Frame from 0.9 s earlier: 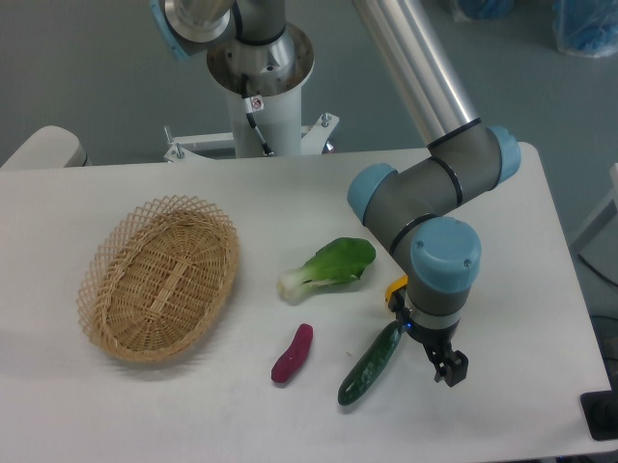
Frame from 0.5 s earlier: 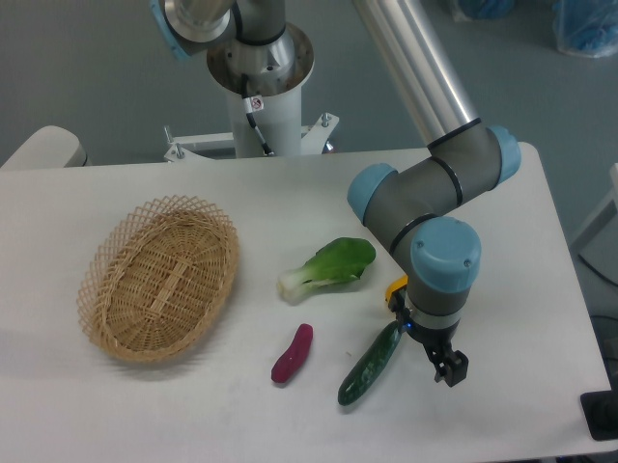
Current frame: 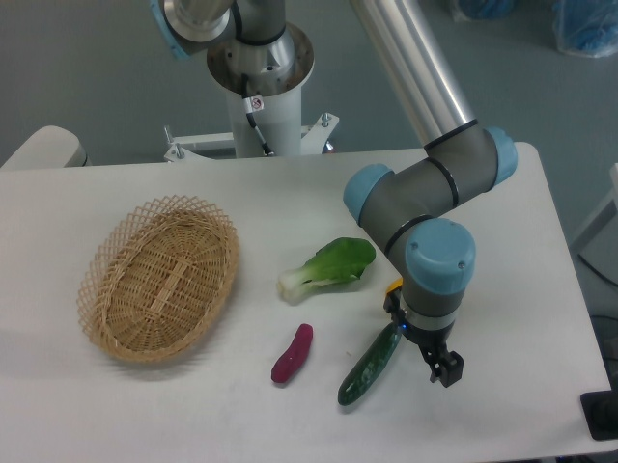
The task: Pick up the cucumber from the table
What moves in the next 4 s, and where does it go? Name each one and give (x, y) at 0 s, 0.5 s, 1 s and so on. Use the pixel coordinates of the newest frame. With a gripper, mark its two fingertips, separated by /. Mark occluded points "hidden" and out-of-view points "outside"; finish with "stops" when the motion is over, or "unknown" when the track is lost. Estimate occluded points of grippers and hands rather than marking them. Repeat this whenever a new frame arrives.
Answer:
dark green cucumber: (370, 364) (370, 364) (370, 364) (370, 364) (370, 362) (386, 357) (415, 350) (440, 349) (447, 351)
gripper: (436, 377)/(402, 332) (389, 374)/(352, 334) (378, 384)/(337, 350) (372, 398)/(331, 365) (356, 394)/(337, 379) (364, 393)/(346, 380) (399, 382)/(380, 368) (425, 379)/(408, 362) (427, 382)/(411, 364)

